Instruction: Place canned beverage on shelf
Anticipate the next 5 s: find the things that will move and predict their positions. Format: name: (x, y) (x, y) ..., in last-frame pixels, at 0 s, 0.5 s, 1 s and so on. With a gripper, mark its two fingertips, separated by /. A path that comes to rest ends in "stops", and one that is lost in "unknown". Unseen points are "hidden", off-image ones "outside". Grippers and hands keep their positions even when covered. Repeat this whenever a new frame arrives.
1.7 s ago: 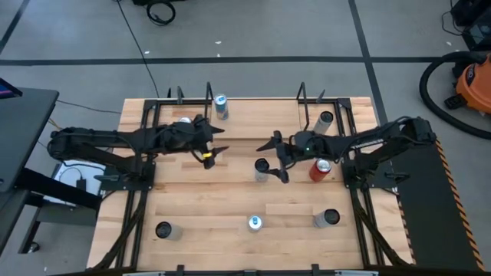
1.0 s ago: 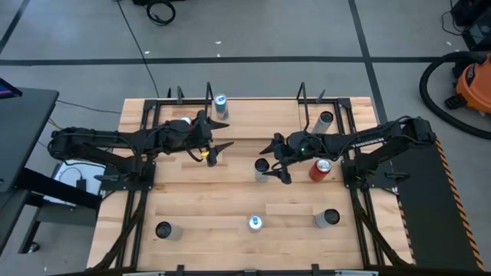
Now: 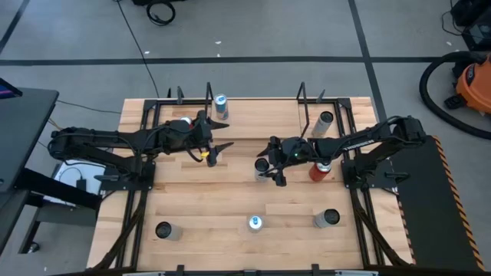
silver can with black lid: (262, 170) (256, 146) (251, 121) (244, 107) stops
robot's left gripper: (230, 126)/(234, 142) (230, 126)/(234, 142) (230, 121)/(235, 137) (225, 112)/(232, 127) (228, 117)/(233, 132) stops
robot's right gripper: (259, 175)/(257, 157) (254, 163)/(254, 149) (247, 121)/(250, 108) (238, 110)/(241, 98) (239, 107)/(242, 95) (240, 106)/(243, 94) (240, 107)/(243, 94) (240, 108)/(243, 95) (240, 108)/(243, 92) (255, 100)/(259, 82) (285, 102)/(293, 84)

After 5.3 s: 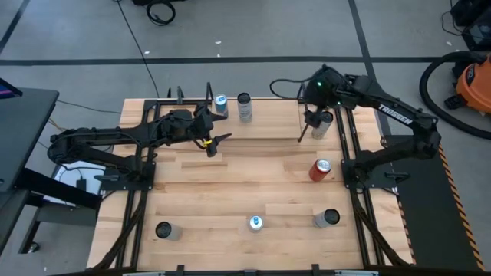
silver can with black lid: (322, 125) (322, 125) (322, 125) (322, 125) (322, 125) (323, 125) (324, 116) (326, 95) (328, 74) (302, 84) (285, 94)
robot's right gripper: (304, 115)/(312, 98) (320, 117)/(328, 101) (324, 122)/(332, 107) (322, 125)/(330, 111) (323, 123)/(331, 112) (323, 122)/(330, 113) (324, 117)/(332, 109) (332, 99)/(342, 90) (331, 73)/(343, 65) (304, 83)/(313, 75) (281, 95)/(288, 86)

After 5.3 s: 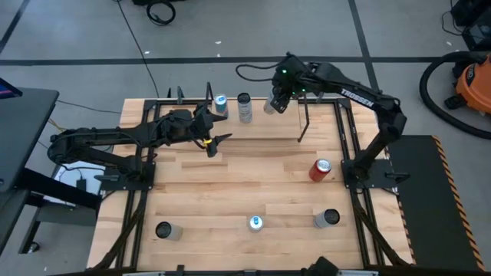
silver can with black lid: (275, 100) (271, 104) stops
robot's right gripper: (275, 98)/(283, 89) (271, 103)/(278, 94) (272, 106)/(279, 96) (270, 107)/(277, 97) (269, 108)/(276, 97) (267, 108)/(275, 94) (270, 107)/(274, 92) (270, 110)/(273, 95) (270, 110)/(273, 96) (268, 108)/(275, 98) (268, 106)/(277, 97)

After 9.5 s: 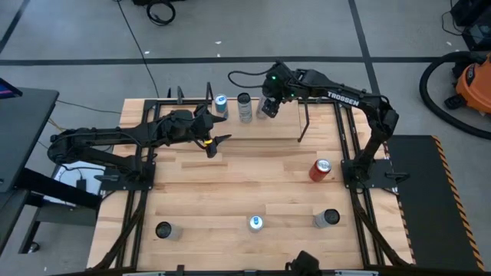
robot's right gripper: (265, 105)/(273, 94) (264, 107)/(270, 95) (260, 109)/(266, 97) (254, 103)/(261, 90) (252, 106)/(258, 95) (256, 110)/(262, 100) (259, 110)/(265, 100) (261, 112)/(268, 101) (263, 112)/(269, 101) (263, 111)/(268, 100) (278, 108)/(283, 95)

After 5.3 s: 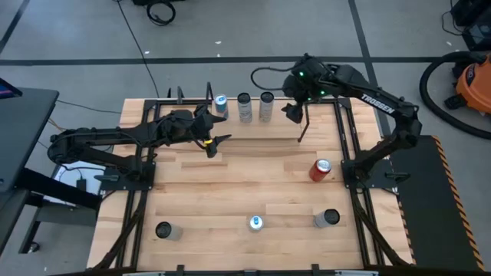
red soda can: (320, 170) (320, 170) (320, 170) (320, 170) (320, 170) (319, 171) (316, 172) (316, 172) (314, 172) (306, 166) (295, 145)
robot's right gripper: (281, 111)/(286, 97) (304, 130)/(311, 117) (318, 155)/(324, 142) (322, 171)/(327, 157) (322, 176)/(327, 161) (320, 177)/(326, 163) (318, 178)/(323, 164) (317, 177)/(322, 163) (315, 176)/(320, 163) (310, 172)/(314, 159) (298, 148)/(302, 135)

